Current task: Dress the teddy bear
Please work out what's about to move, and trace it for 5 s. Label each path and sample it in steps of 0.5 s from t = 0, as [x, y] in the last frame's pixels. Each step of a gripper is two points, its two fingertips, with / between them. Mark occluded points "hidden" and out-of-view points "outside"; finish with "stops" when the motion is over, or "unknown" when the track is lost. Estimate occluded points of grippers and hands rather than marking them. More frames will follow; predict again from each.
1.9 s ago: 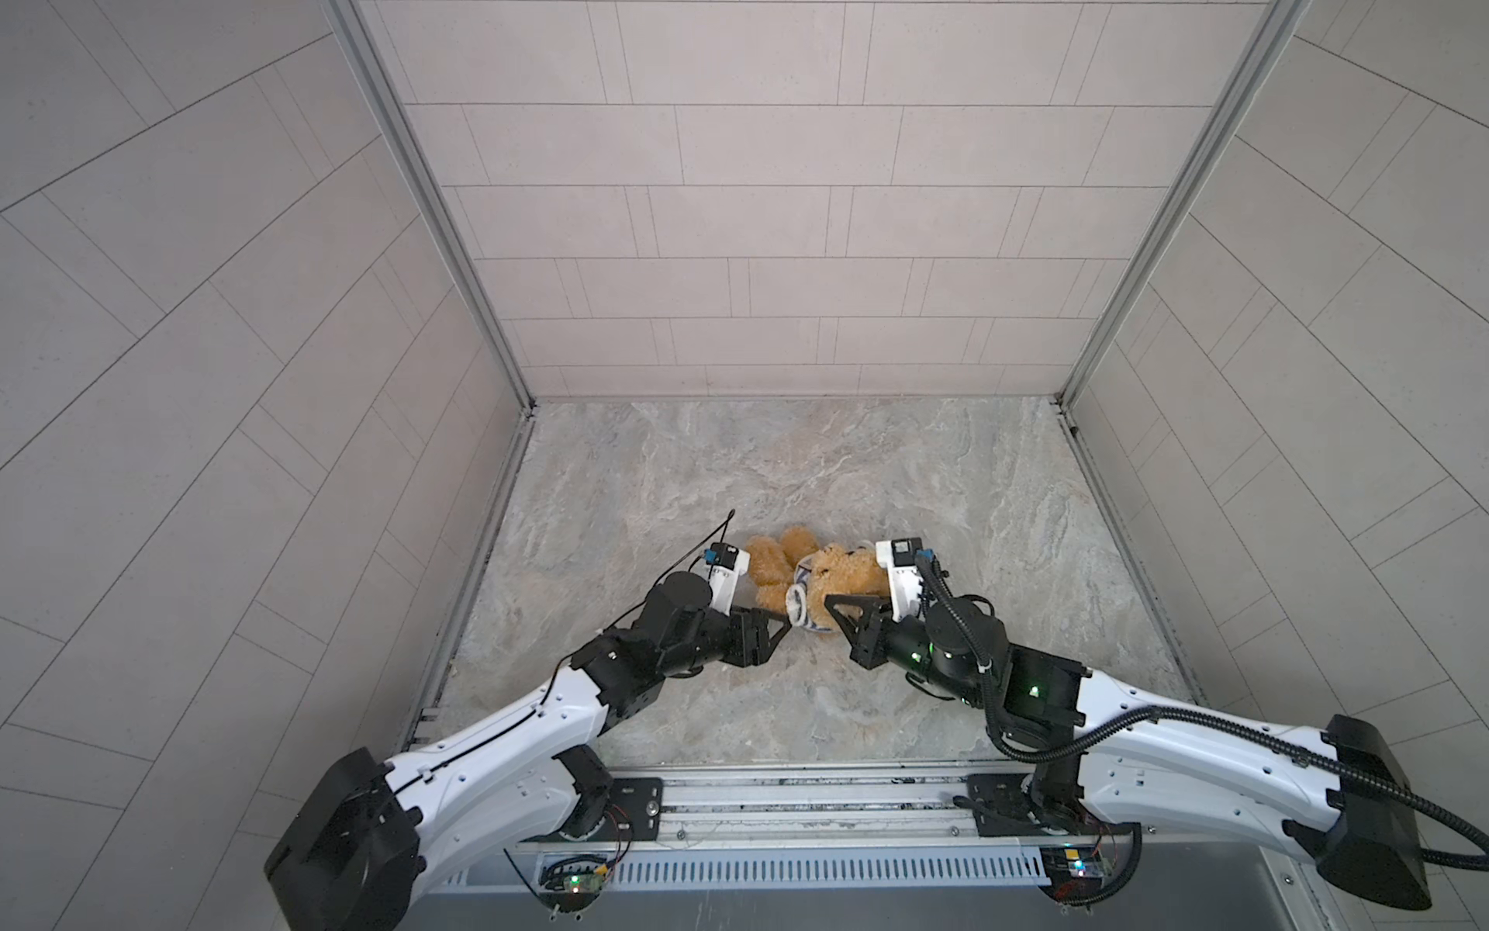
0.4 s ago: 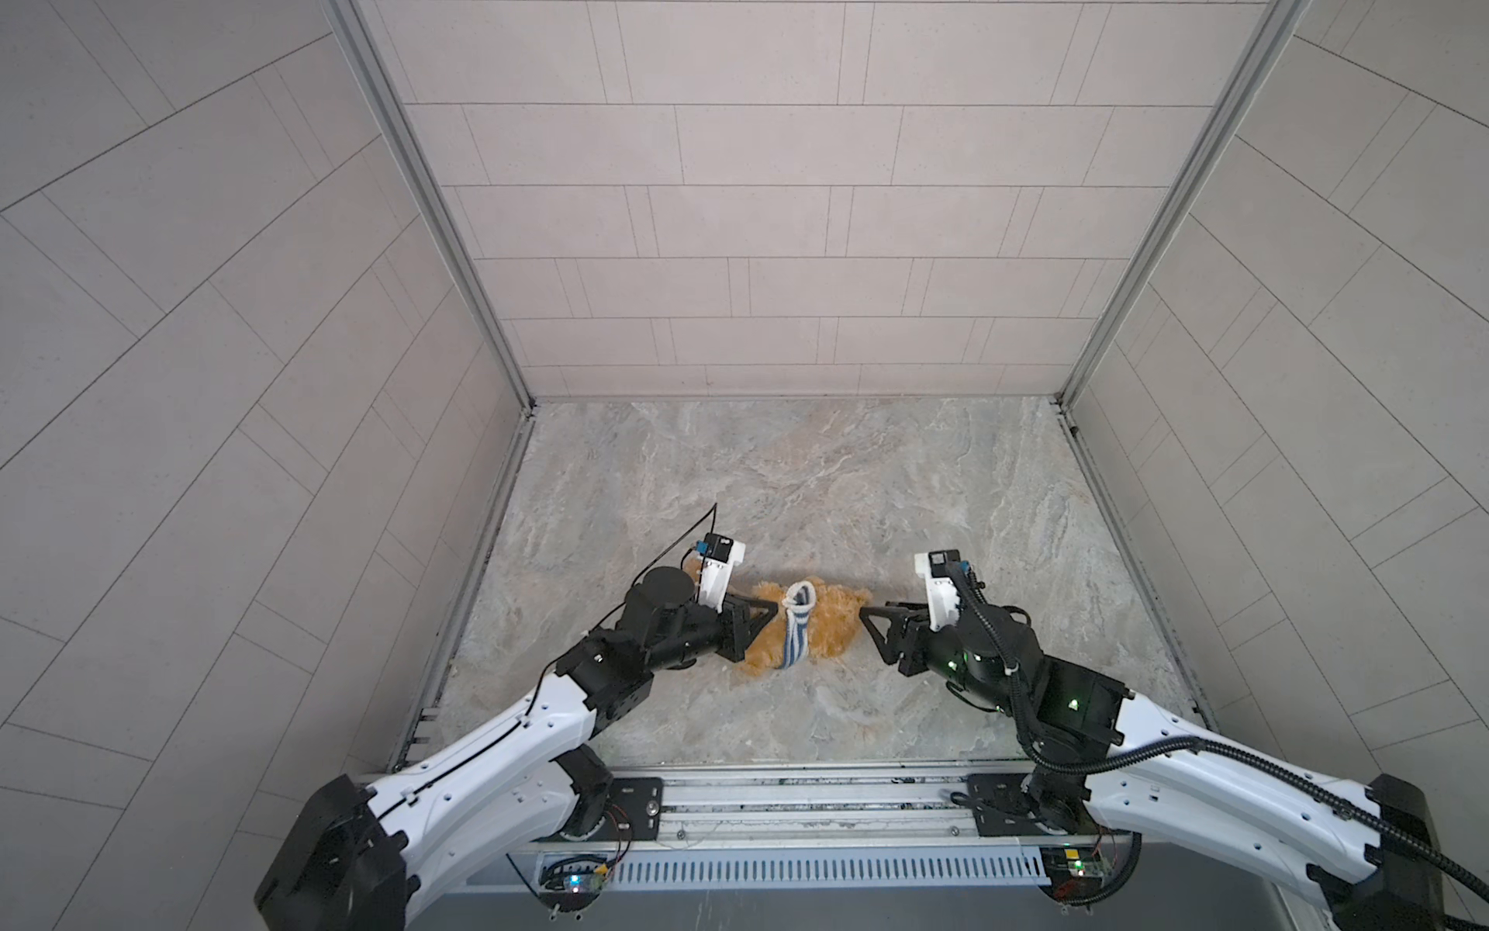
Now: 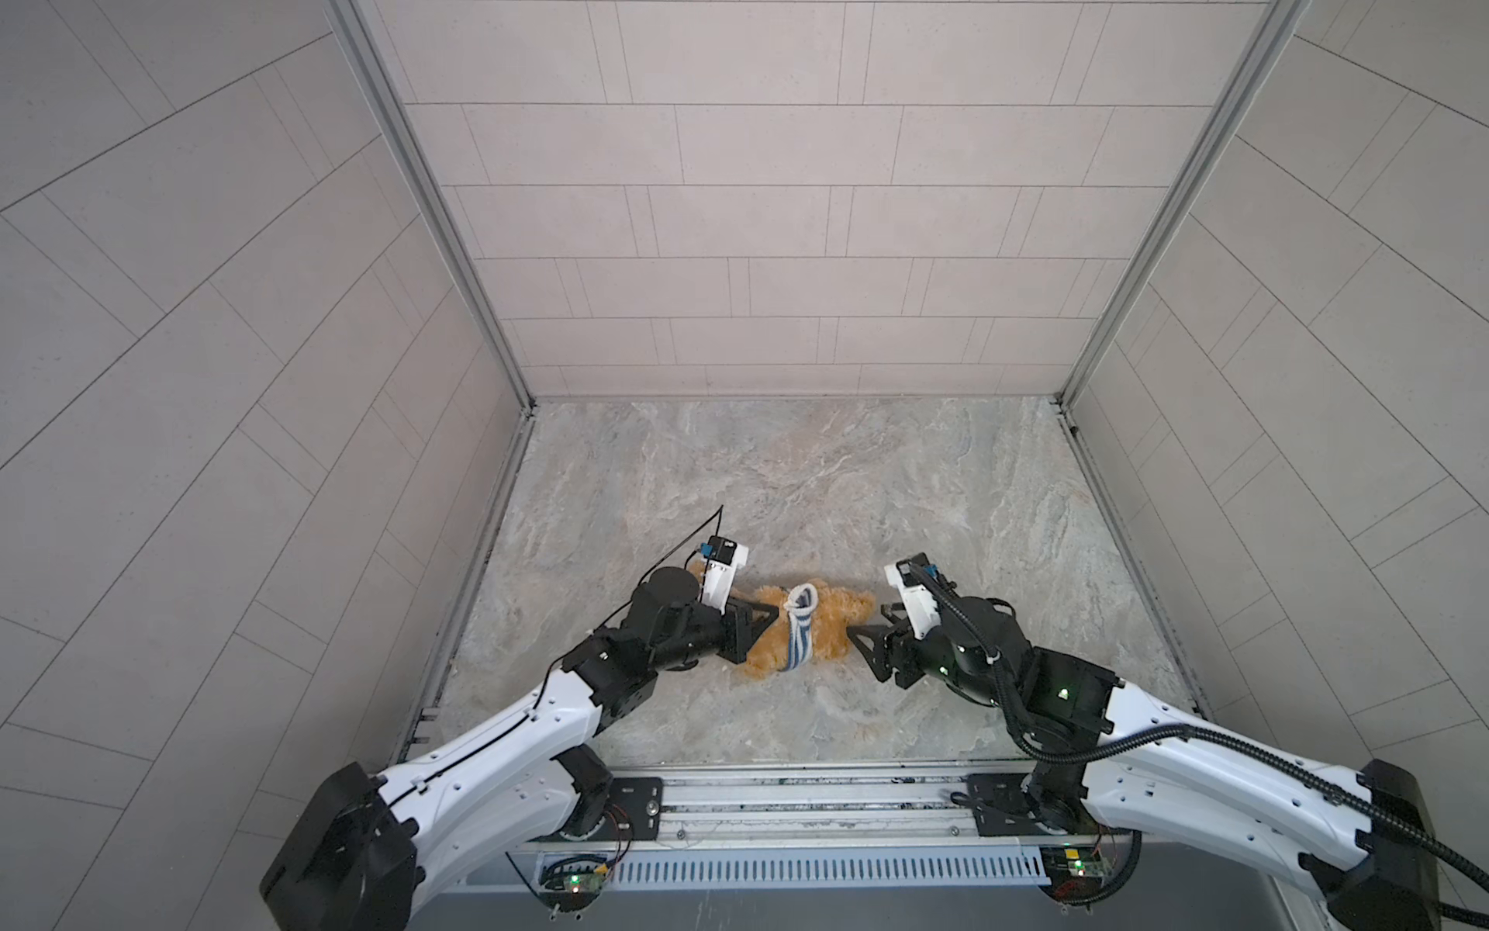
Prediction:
left gripper: [782, 607]/[777, 617] [779, 610]/[775, 619] [772, 610]/[768, 619] [770, 618]/[764, 628] [786, 633]/[779, 644] [797, 629]/[790, 640] [792, 621]/[787, 630] [780, 614]/[777, 621] [759, 594]/[757, 601] [768, 585]/[766, 594] [751, 570]/[751, 577]
right gripper: [847, 626]/[852, 638] [828, 631]/[838, 640] [831, 624]/[840, 633] [836, 625]/[846, 634] [834, 634]/[843, 643] [836, 634]/[846, 643] [853, 627]/[862, 637] [875, 626]/[884, 635] [874, 633]/[884, 642] [871, 645]/[883, 641] [877, 648]/[893, 635]

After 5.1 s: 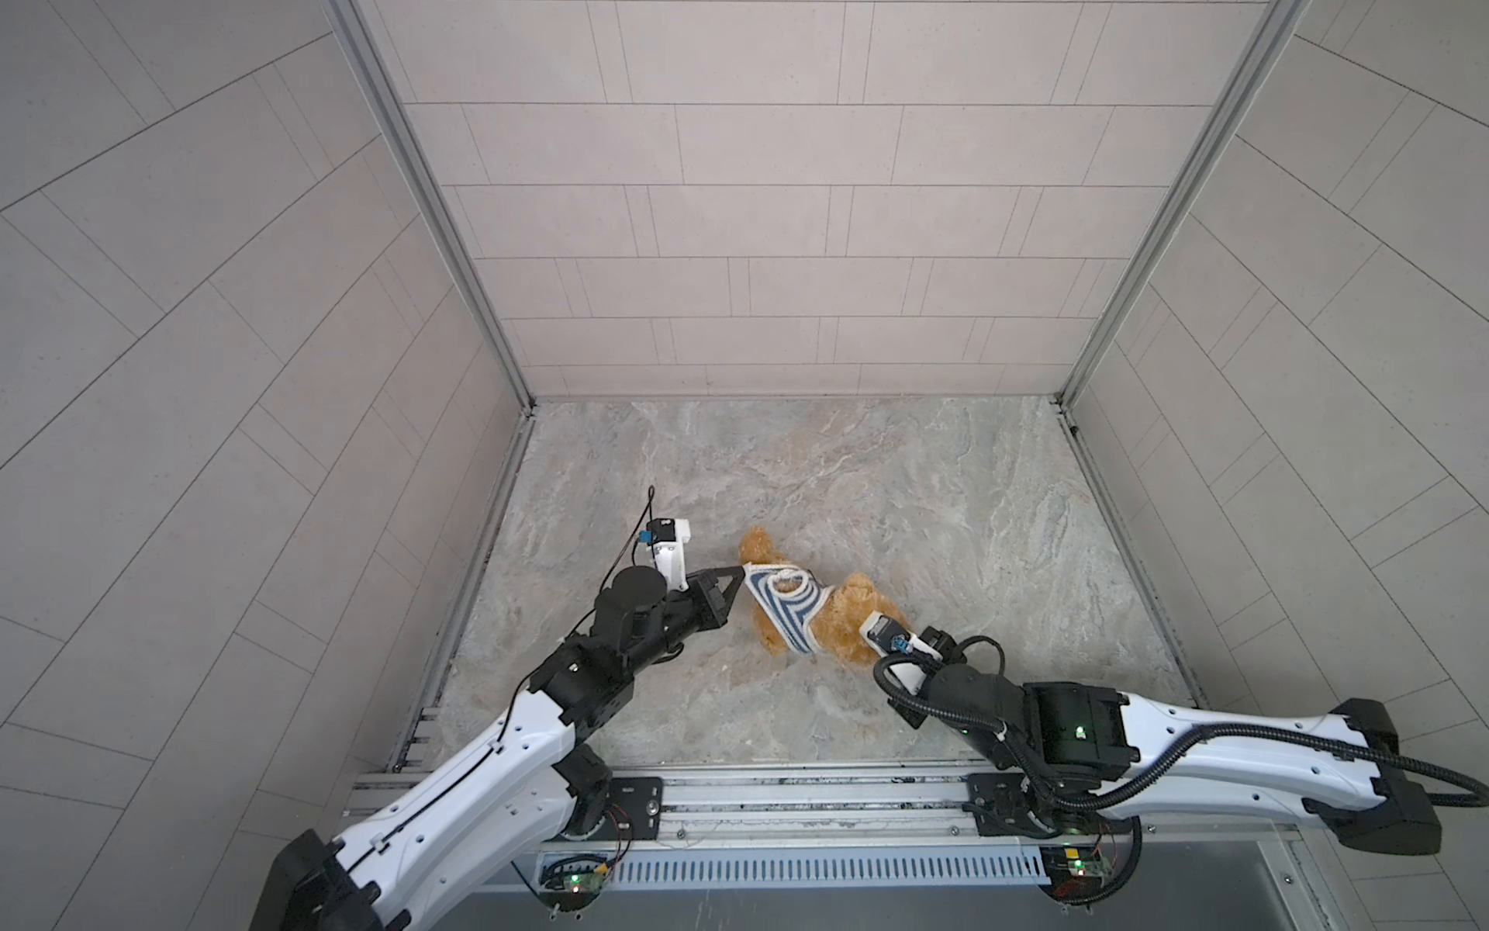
brown teddy bear: [817, 607] [826, 619] [823, 639] stops
blue and white striped sweater: [789, 603] [789, 619] [798, 658] [801, 664] [804, 665] [805, 662] [804, 657] [809, 657] stops
left gripper: [744, 566]/[744, 573] [754, 591]/[751, 598] [763, 606]/[758, 617] [772, 648]/[770, 657] [778, 652]/[776, 659] [772, 648]/[770, 657] [768, 644]/[765, 651] [771, 647]/[768, 655] [778, 652]/[776, 664] [788, 658]/[784, 667] [795, 666]/[791, 673]

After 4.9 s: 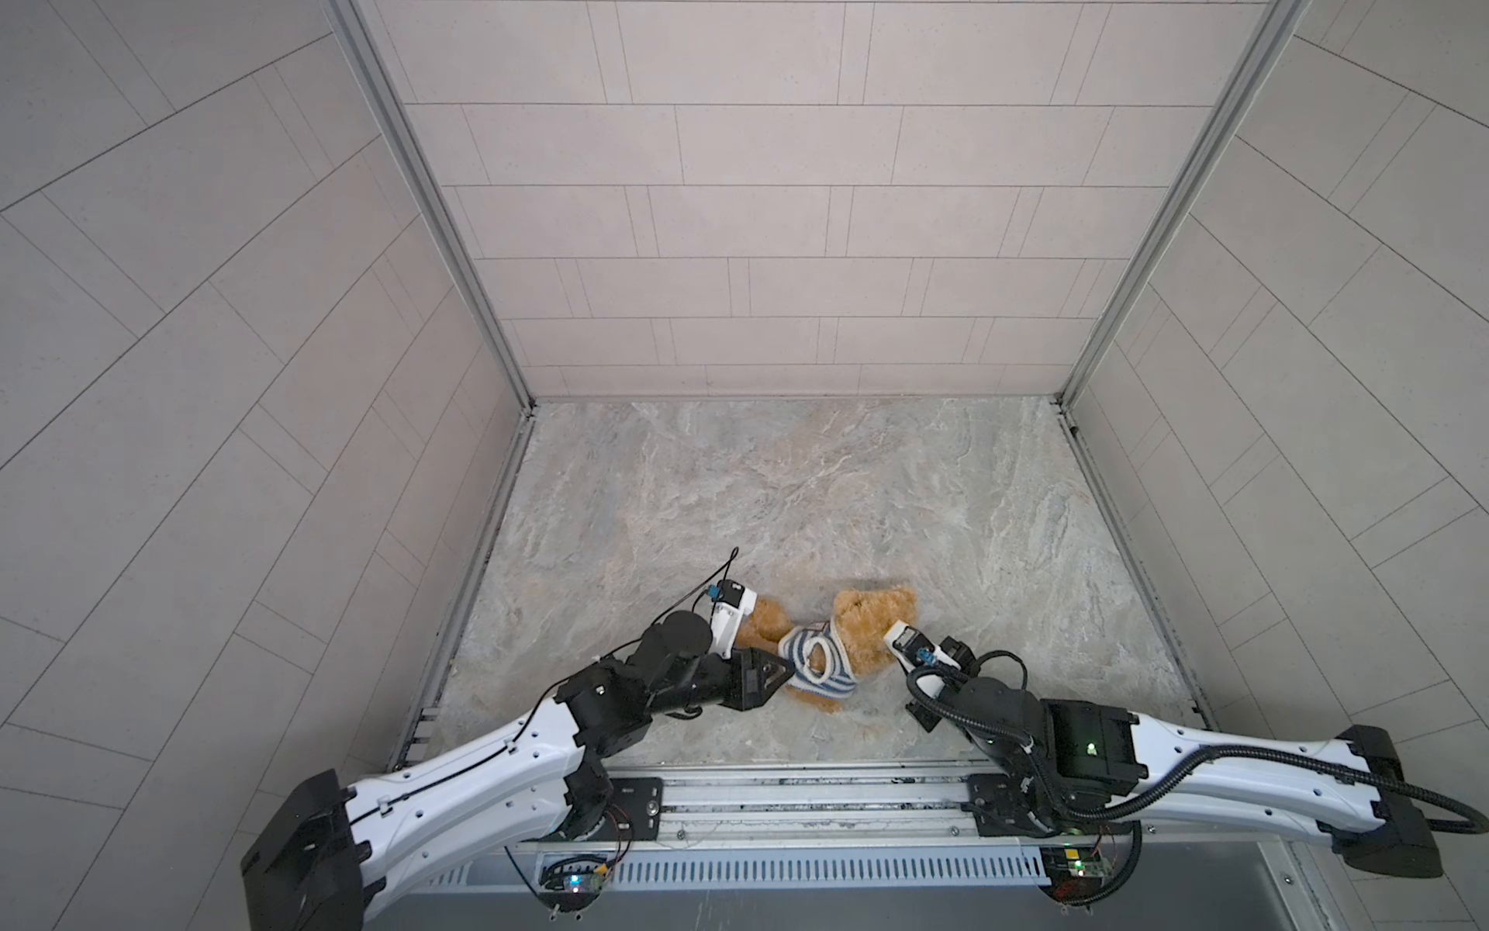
left gripper: [796, 666]/[791, 673] [793, 668]/[789, 675] [777, 659]/[774, 666] [761, 649]/[758, 656] [779, 656]/[776, 665] [798, 663]/[793, 673] [800, 665]/[795, 674] [787, 658]/[783, 668] [784, 654]/[779, 666] [806, 666]/[802, 678] [829, 677]/[824, 691]
right gripper: [893, 645]/[912, 635] [893, 645]/[912, 635] [902, 645]/[918, 635] [910, 645]/[924, 635] [903, 647]/[916, 638] [896, 649]/[907, 640] [889, 641]/[901, 635] [886, 637]/[897, 634] [880, 631]/[891, 630] [869, 624]/[881, 629] [858, 618]/[870, 627]

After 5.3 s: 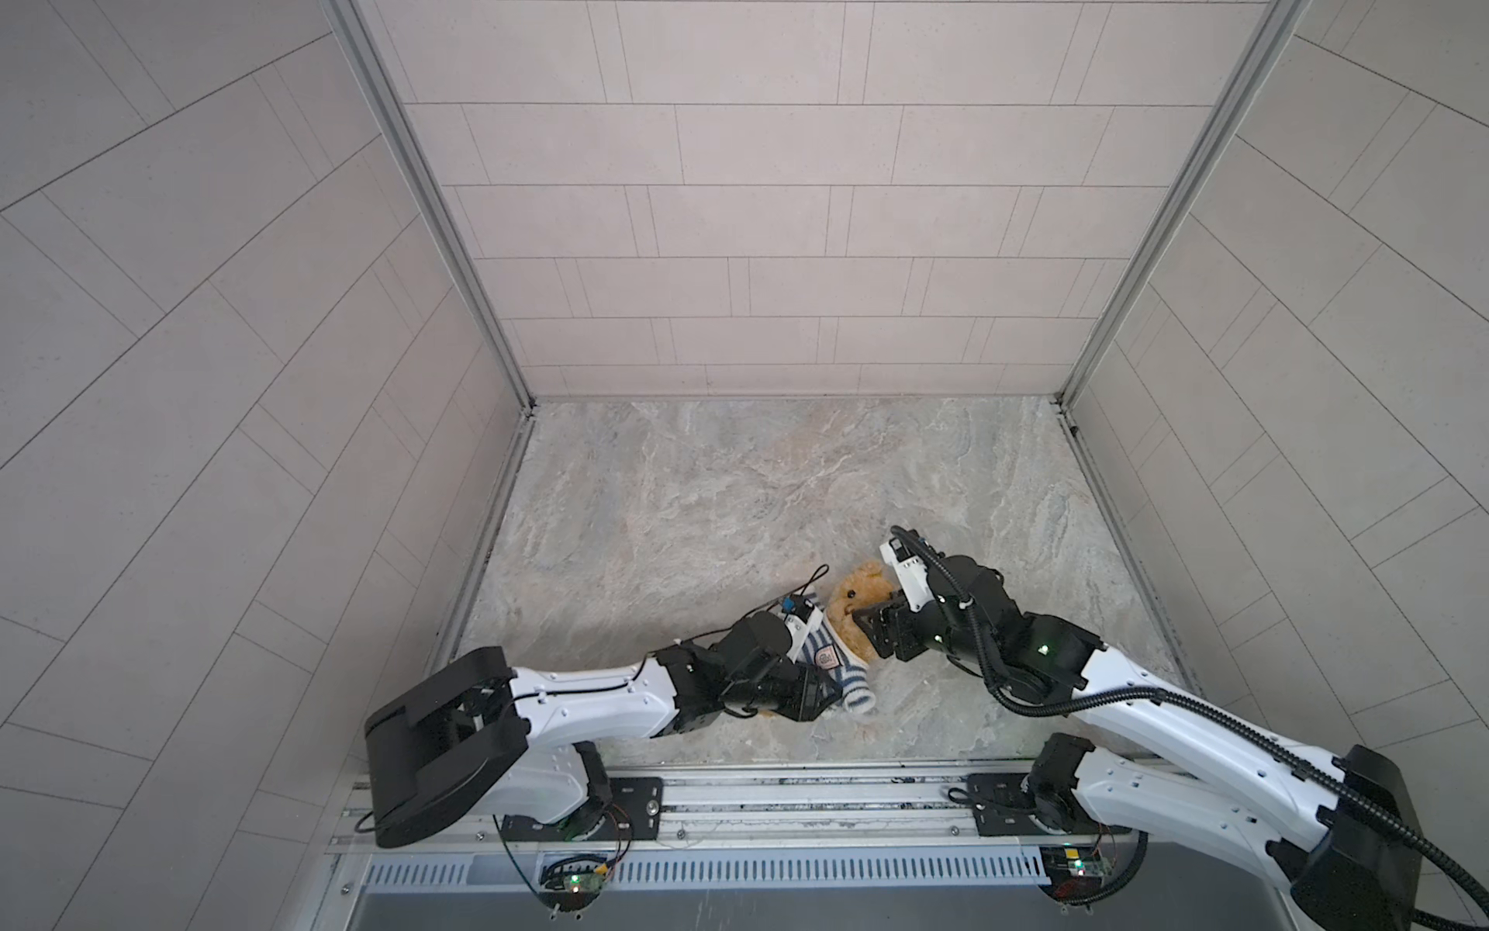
blue and white striped sweater: [833, 661] [834, 657] [824, 638] [817, 624] [819, 632] [830, 650] [839, 652] [840, 652] [837, 643] [830, 629] [824, 619]
left gripper: [842, 684]/[838, 698] [842, 676]/[838, 688] [822, 653]/[819, 666] [812, 627]/[809, 641] [827, 619]/[822, 632] [836, 665]/[831, 676] [838, 671]/[833, 681] [838, 673]/[833, 682] [831, 669]/[826, 679] [807, 643]/[801, 655] [770, 596]/[763, 612]
right gripper: [852, 614]/[863, 626] [853, 621]/[864, 632] [856, 625]/[866, 635] [859, 629]/[868, 638] [860, 623]/[868, 633] [867, 604]/[873, 616] [879, 620]/[883, 632] [885, 627]/[891, 639] [888, 615]/[895, 627] [878, 596]/[887, 606] [854, 577]/[868, 584]

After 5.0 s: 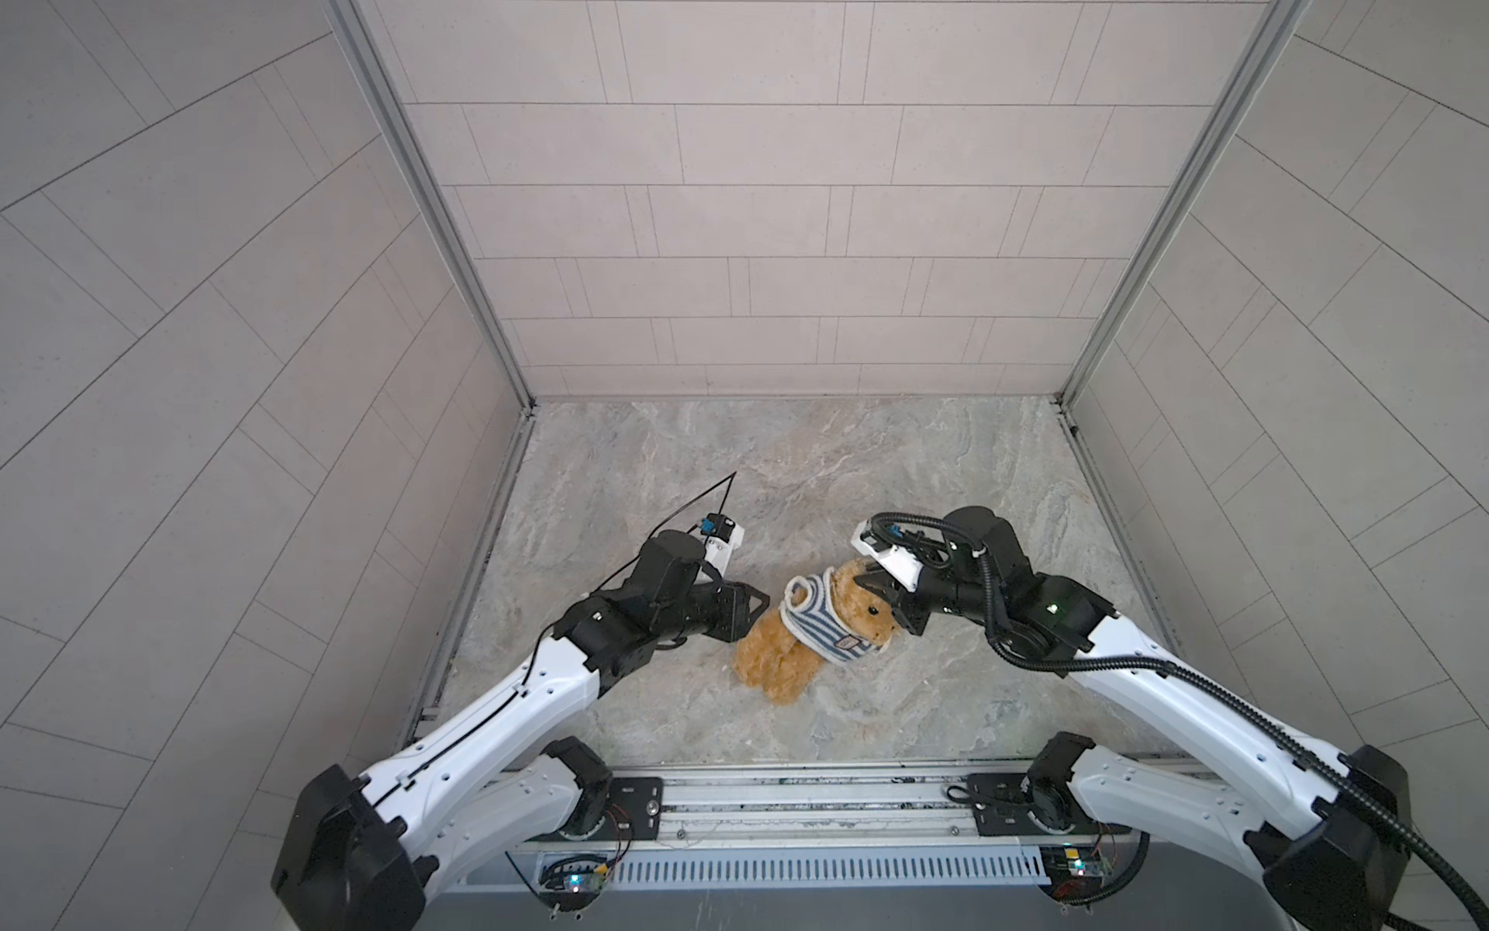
brown teddy bear: [817, 628] [805, 633] [805, 626] [808, 620] [816, 596] [819, 587] stops
blue and white striped sweater: [824, 619] [812, 623] [807, 619] [812, 610] [812, 583] [813, 574] stops
left gripper: [770, 596]/[763, 612] [744, 627]/[740, 641] [744, 635]/[740, 649] [756, 641]/[751, 655] [789, 657]/[783, 671] [791, 659]/[784, 673] [772, 652]/[765, 666] [752, 638]/[747, 652] [743, 628]/[738, 642] [746, 615]/[741, 631] [765, 577]/[761, 593]
right gripper: [854, 577]/[868, 584] [834, 576]/[850, 581] [810, 560]/[828, 570] [802, 552]/[820, 564] [831, 593]/[843, 607] [822, 613]/[832, 627] [788, 618]/[800, 631] [793, 631]/[805, 643] [831, 630]/[841, 642] [866, 610]/[874, 623] [865, 613]/[872, 627]

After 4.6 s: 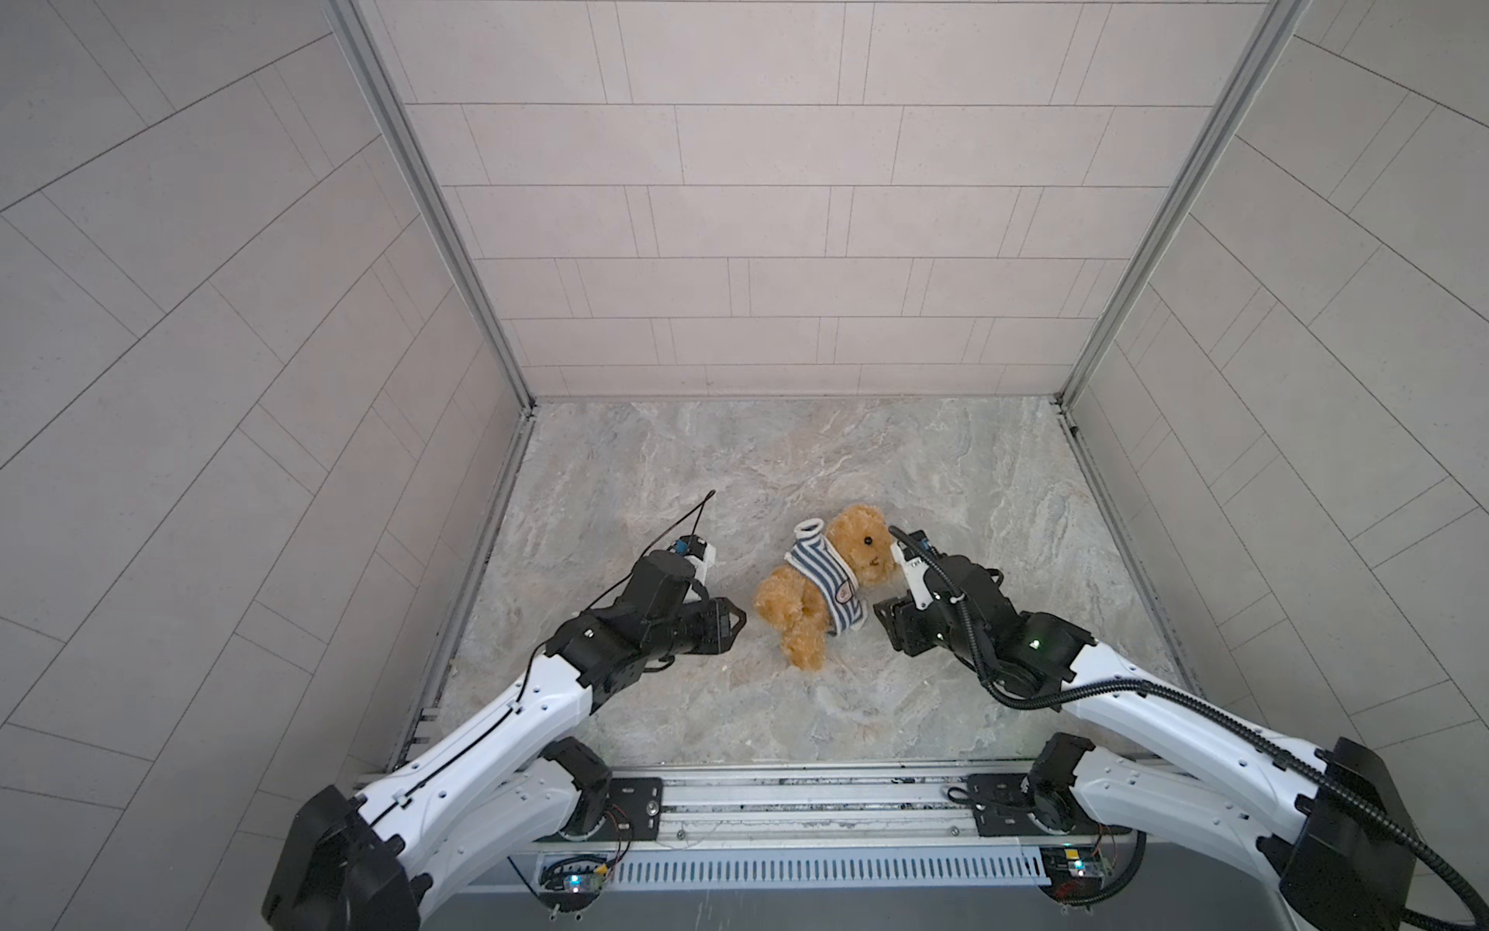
blue and white striped sweater: [824, 575] [824, 575] [831, 575] [829, 584] [825, 587] [820, 591] [816, 596] stops
left gripper: [747, 612]/[742, 628] [770, 568]/[765, 584] [803, 603]/[796, 617] [818, 629]/[811, 643] [822, 638]/[815, 652] [797, 619]/[790, 633] [797, 592]/[791, 606] stops
right gripper: [872, 605]/[879, 619] [863, 614]/[870, 628] [863, 610]/[870, 621] [849, 596]/[858, 609] [826, 596]/[835, 608] [815, 603]/[824, 613] [811, 608]/[821, 617] stops

